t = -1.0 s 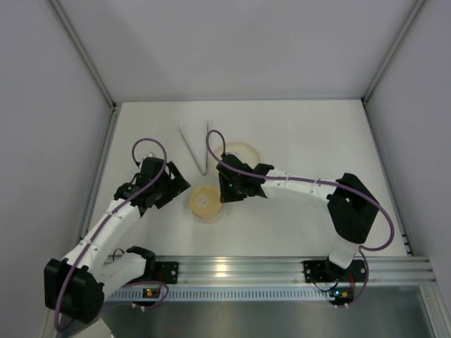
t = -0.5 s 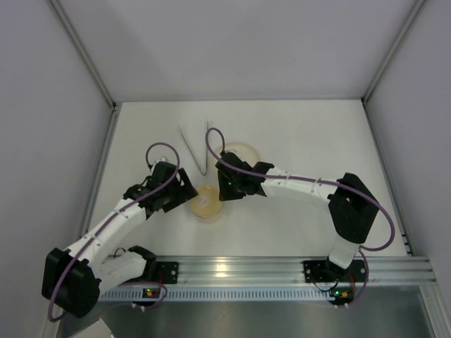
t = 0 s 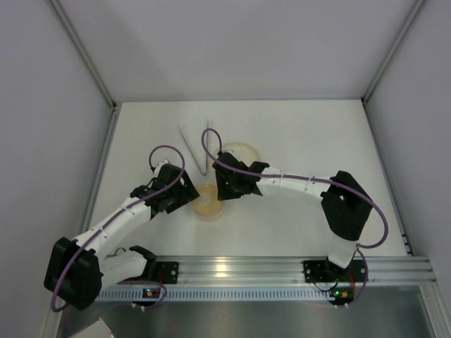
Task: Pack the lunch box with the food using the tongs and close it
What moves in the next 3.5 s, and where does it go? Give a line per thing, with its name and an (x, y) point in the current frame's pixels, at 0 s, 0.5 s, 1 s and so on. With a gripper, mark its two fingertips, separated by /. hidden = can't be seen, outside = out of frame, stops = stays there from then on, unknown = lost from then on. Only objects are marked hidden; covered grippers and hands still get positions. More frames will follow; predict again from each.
robot's left gripper: (180, 205)/(198, 195) (182, 203)/(199, 193) (185, 202)/(201, 192) (186, 202)/(202, 191) (186, 203)/(202, 193) (183, 205)/(200, 194) (174, 157)/(198, 148) (173, 133)/(199, 132)
robot's right gripper: (219, 198)/(224, 197) (219, 196)/(225, 195) (217, 191)/(225, 189) (214, 180)/(220, 178) (208, 187)/(213, 186) (211, 188)/(216, 187) (228, 145)/(246, 144) (304, 122)/(335, 128)

